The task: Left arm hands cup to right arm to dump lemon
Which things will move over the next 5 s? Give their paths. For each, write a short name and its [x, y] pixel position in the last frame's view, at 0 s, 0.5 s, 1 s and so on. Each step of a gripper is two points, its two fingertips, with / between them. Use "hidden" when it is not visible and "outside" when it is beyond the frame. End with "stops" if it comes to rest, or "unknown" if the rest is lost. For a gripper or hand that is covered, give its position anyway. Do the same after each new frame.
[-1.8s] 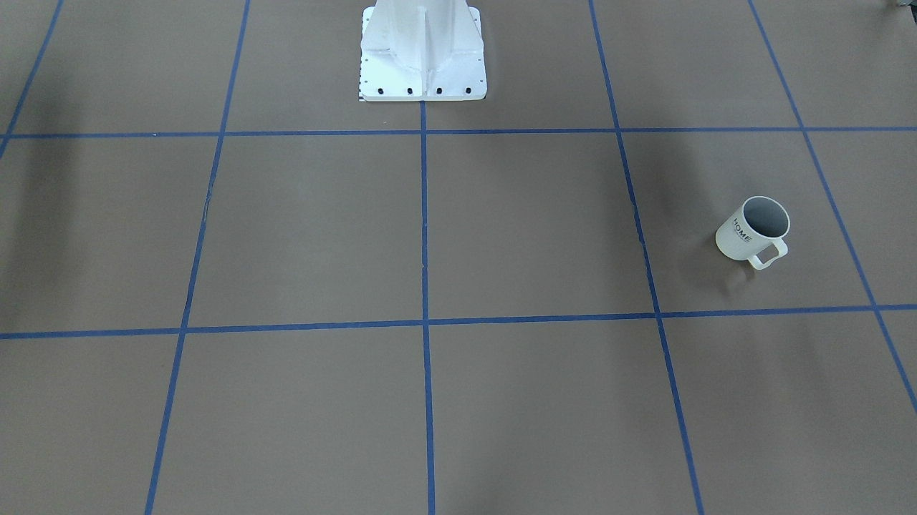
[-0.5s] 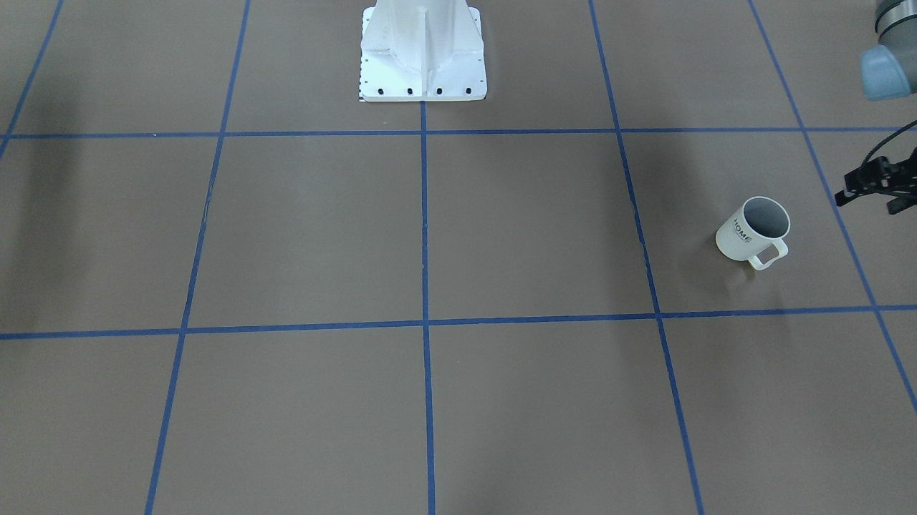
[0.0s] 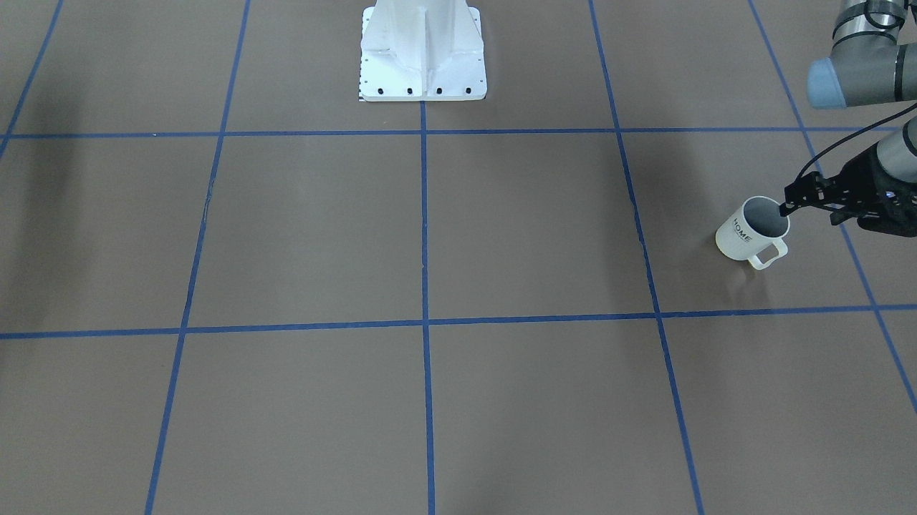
white mug: [752, 232] [739, 236] [726, 240] [691, 247] [597, 259] [502, 272] [430, 283] [419, 288] [413, 277] [407, 264] [402, 250]
yellow-green lemon: hidden hidden hidden hidden hidden hidden [428, 287] [419, 294] [413, 283] [407, 270] [402, 257]
robot's left gripper: [833, 220]/[785, 211] [816, 223]/[769, 215] [781, 235]/[765, 233] [734, 244]/[732, 244] [655, 253]/[653, 253] [527, 255]/[524, 256] [454, 273]/[452, 274] [445, 276]/[443, 277] [446, 276]/[443, 277] [441, 261]/[438, 262] [428, 241]/[425, 242]
robot's right gripper: outside outside outside outside outside [61, 245]/outside [208, 244]/[150, 273] [300, 223]/[245, 253] [371, 192]/[319, 217] [396, 191]/[344, 212] [400, 195]/[348, 215]

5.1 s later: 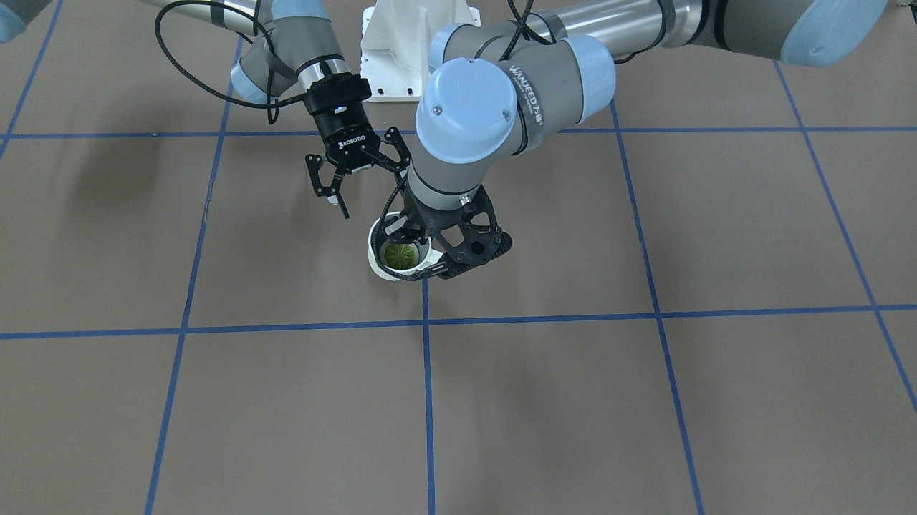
white mug: [401, 249] [394, 238] [386, 227] [380, 220] [377, 216] [375, 214] [373, 211] [368, 213] [299, 221] [192, 230] [80, 222]
yellow-green lemon: [401, 256] [393, 244] [385, 233] [379, 224] [376, 219] [374, 216] [372, 213] [367, 215] hidden hidden hidden
robot's left gripper: [426, 238]/[424, 239] [415, 220]/[412, 221] [409, 214]/[407, 215] [407, 208]/[404, 209] [401, 199]/[399, 200] [399, 195]/[397, 196] [398, 194]/[395, 195] [413, 185]/[377, 194] [452, 190]/[391, 206] [469, 203]/[411, 220] [473, 207]/[416, 225]
robot's right gripper: [400, 196]/[347, 216] [397, 202]/[343, 221] [397, 204]/[343, 223] [397, 207]/[343, 225] [396, 209]/[342, 227] [397, 211]/[343, 229] [396, 213]/[347, 229] [394, 214]/[346, 231] [355, 227]/[304, 244] [246, 246]/[191, 261] [111, 236]/[57, 248]

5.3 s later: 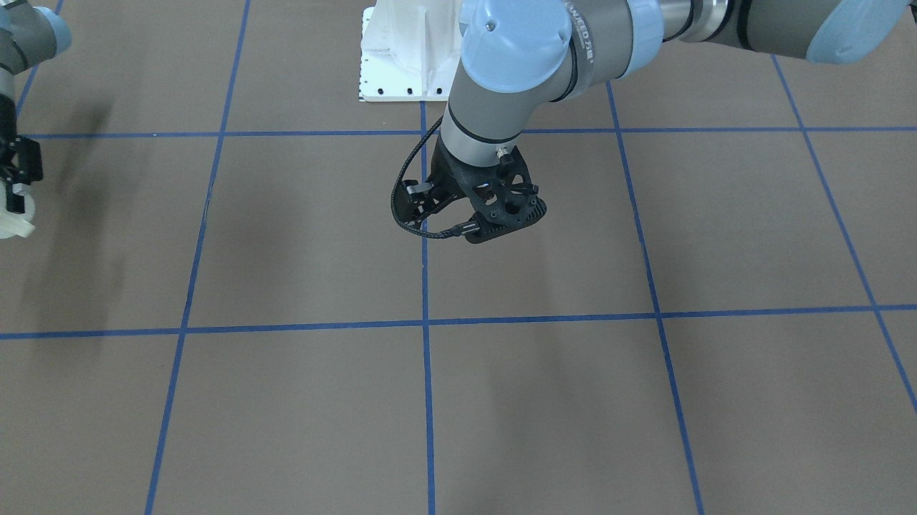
robot's left gripper: [473, 208]/[416, 226] [473, 208]/[416, 226] [473, 210]/[416, 228] [470, 209]/[414, 227] [471, 213]/[414, 230] [474, 219]/[416, 237] [481, 227]/[421, 244] [485, 228]/[422, 246] [486, 230]/[422, 248] [489, 239]/[425, 256] [507, 258]/[441, 275]
robot's right gripper: [13, 215]/outside outside outside outside outside outside outside outside outside outside outside

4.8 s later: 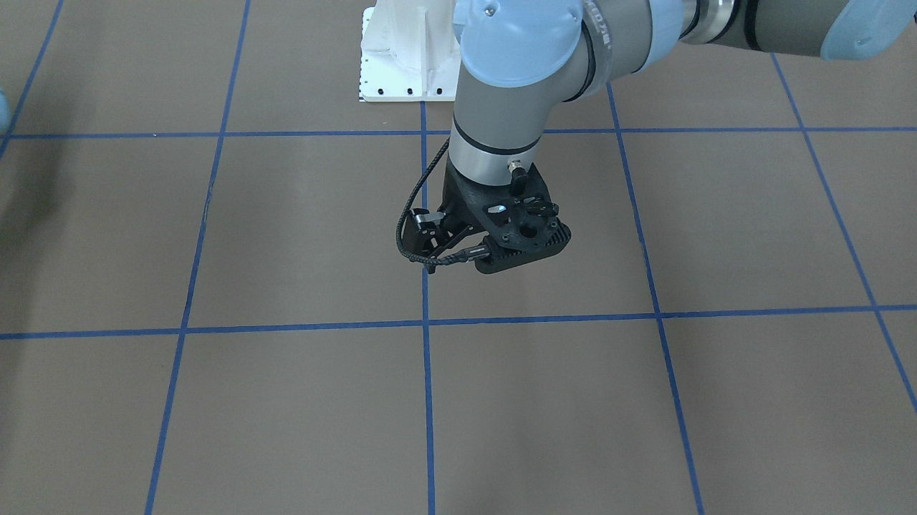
white mug: hidden [34, 349] [214, 313] [301, 285] [362, 260] [368, 257] stops
robot's left gripper: [497, 248]/[433, 266] [509, 270]/[443, 288] [467, 266]/[398, 283] [444, 236]/[375, 254] [430, 220]/[365, 239] [417, 217]/[365, 232] [409, 220]/[372, 231] [408, 222]/[376, 231] [402, 224]/[381, 230] [399, 223]/[383, 228] [393, 223]/[391, 224]
robot's right gripper: outside [21, 356]/[11, 365] [258, 327]/[208, 339] [368, 283]/[313, 291] [392, 266]/[337, 272] [392, 268]/[337, 272] [395, 265]/[339, 269] stops

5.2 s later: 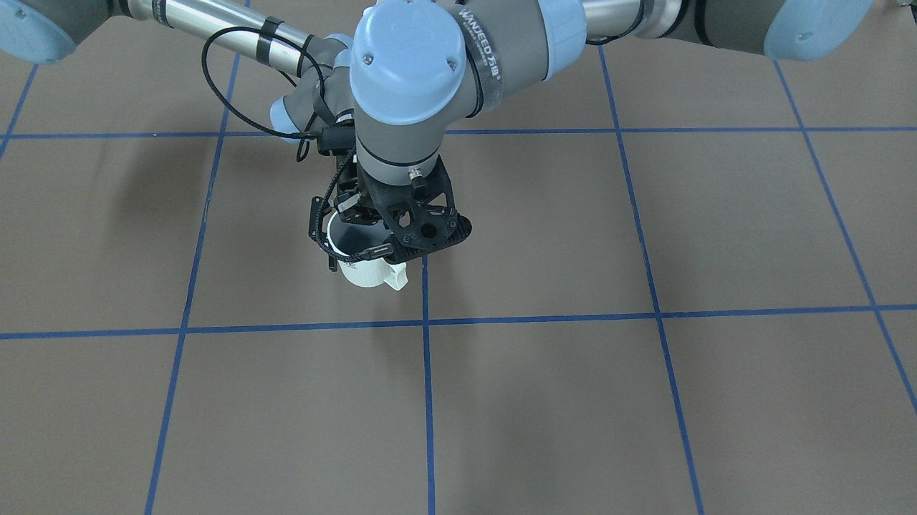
white mug: [365, 252] [391, 248] [428, 245] [582, 255] [685, 256] [722, 245] [760, 235] [771, 232] stops
robot's left gripper: [392, 221]/[390, 221] [390, 216]/[388, 216] [453, 215]/[450, 215] [603, 228]/[601, 228] [748, 240]/[746, 240] [798, 221]/[796, 221] [805, 216]/[799, 214] [834, 215]/[783, 206] outside/[871, 215] outside outside
robot's right gripper: [394, 262]/[332, 267] [385, 265]/[325, 269] [379, 274]/[321, 281] [307, 329]/[242, 341] [147, 357]/[79, 373] [28, 331]/outside [22, 321]/outside outside outside outside outside

